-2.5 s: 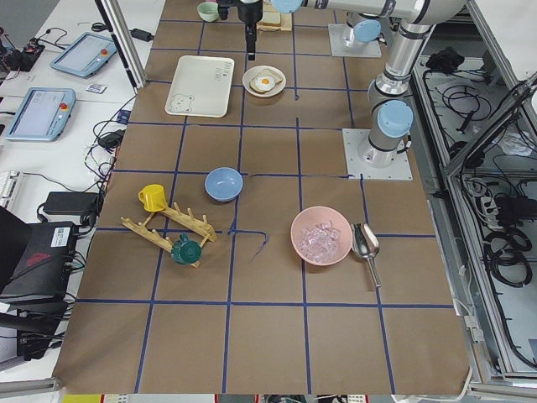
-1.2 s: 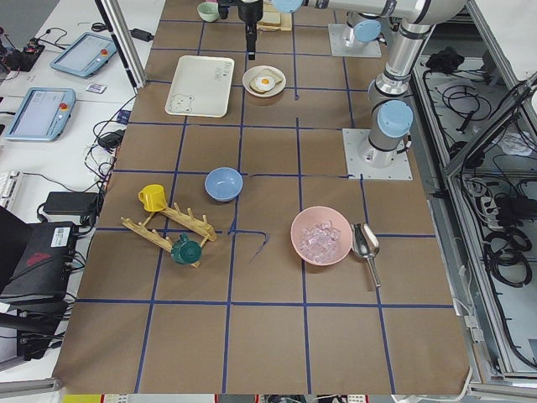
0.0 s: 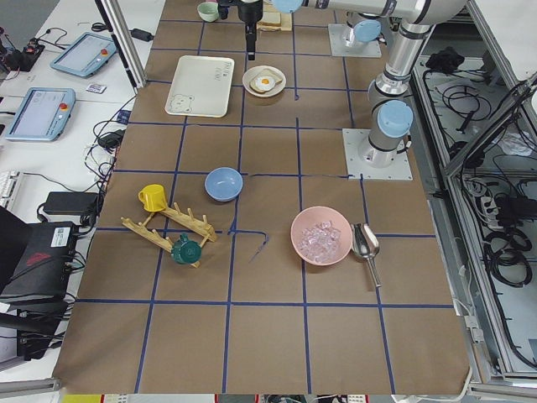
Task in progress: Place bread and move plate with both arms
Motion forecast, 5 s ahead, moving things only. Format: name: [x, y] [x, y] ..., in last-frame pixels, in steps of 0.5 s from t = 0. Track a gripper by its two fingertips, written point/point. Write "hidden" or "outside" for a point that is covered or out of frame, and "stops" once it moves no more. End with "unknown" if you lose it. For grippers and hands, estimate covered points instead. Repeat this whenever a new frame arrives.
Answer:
robot's right gripper: outside outside outside outside outside outside outside outside outside [258, 12]/[263, 2] [259, 19]/[262, 12]

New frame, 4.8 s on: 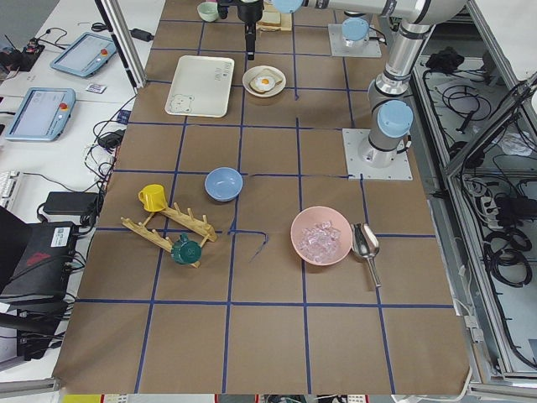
plain bread slice: [269, 18] [269, 18] [269, 18] [269, 18] [269, 18] [269, 18] [270, 17] [270, 16] [270, 19] [271, 32] [271, 45]
robot's right gripper: [259, 17]/[262, 10] [258, 22]/[261, 15] [259, 23]/[262, 17] [260, 24]/[263, 17] [260, 25]/[263, 19] [261, 24]/[262, 21] [263, 22]/[264, 21] [265, 14]/[266, 13] [264, 5]/[265, 4] [262, 9]/[263, 8] [265, 32]/[267, 31]

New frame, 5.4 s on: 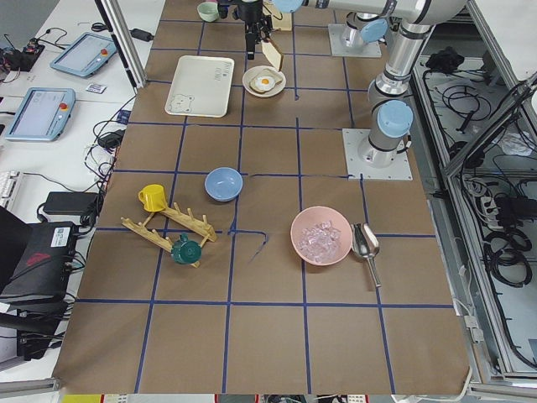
plain bread slice: [272, 55] [272, 59] [272, 64] [271, 69] [266, 72] [263, 74] [265, 76] stops
robot's left gripper: [251, 60]/[251, 44] [251, 60]/[251, 44] [251, 60]/[251, 43] [251, 60]/[251, 43] [251, 60]/[251, 44] [251, 60]/[251, 44] [251, 60]/[251, 43] [251, 60]/[251, 43] [251, 60]/[251, 44] [250, 67]/[249, 51] [251, 80]/[249, 65]
robot's right gripper: [269, 46]/[271, 44] [272, 52]/[274, 51] [273, 56]/[275, 54] [268, 61]/[269, 59] [257, 65]/[259, 64] [253, 70]/[254, 69] [255, 78]/[261, 74] [247, 74]/[257, 68] [236, 53]/[248, 45] [241, 28]/[249, 20] [250, 19]/[254, 8]

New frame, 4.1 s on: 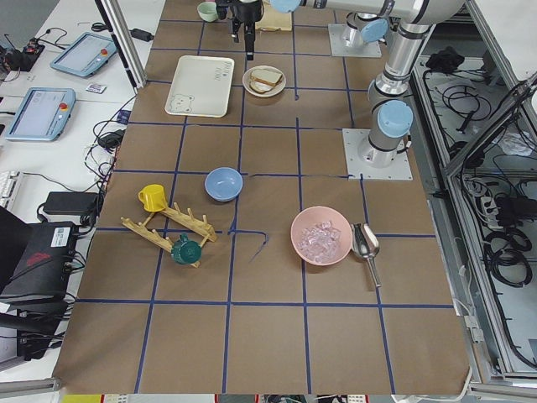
plain bread slice: [267, 77] [267, 77] [267, 77] [267, 77] [267, 77] [267, 77] [267, 78] [263, 77] [252, 72] [241, 68] [229, 67]
round cream plate: [263, 81] [263, 81] [263, 81] [263, 81] [263, 81] [263, 81] [264, 82] [260, 81] [250, 77] [239, 72] [227, 71]
bread slice with fried egg: [264, 82] [264, 82] [264, 82] [264, 82] [264, 82] [264, 82] [264, 83] [261, 82] [250, 78] [240, 73] [228, 72]
robot's left gripper: [251, 61]/[251, 44] [250, 70]/[248, 54] [253, 85]/[251, 69] [262, 95]/[260, 80] [266, 100]/[264, 86] [268, 103]/[266, 91] [267, 103]/[267, 96] [265, 99]/[265, 98] [262, 95]/[261, 95] [253, 88]/[252, 88] [232, 83]/[232, 82]
robot's right gripper: [237, 45]/[249, 36] [243, 25]/[250, 16] [248, 16]/[252, 5] [246, 10]/outside [250, 0]/outside outside outside outside outside stops

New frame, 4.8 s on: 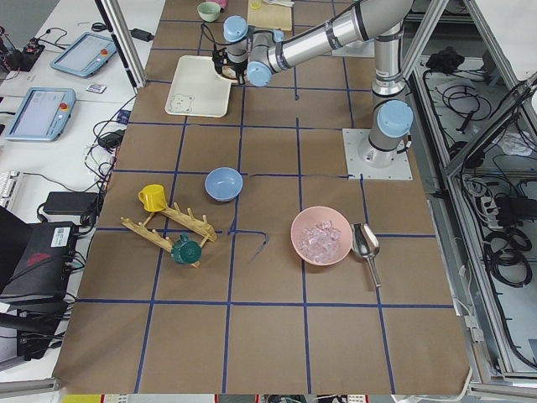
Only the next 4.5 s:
plain bread slice: [234, 65] [218, 70] [203, 76] stops
round cream plate: [232, 69] [216, 74] [201, 80] stops
bread slice with fried egg: [233, 70] [217, 76] [202, 81] stops
robot's left gripper: [240, 83]/[240, 82] [218, 86]/[218, 85] [207, 92]/[207, 91] [208, 97]/[207, 92] [212, 95]/[209, 79] [231, 72]/[229, 54] [258, 56]/[255, 38] [270, 60]/[267, 43] [257, 60]/[255, 43] [258, 61]/[256, 44]

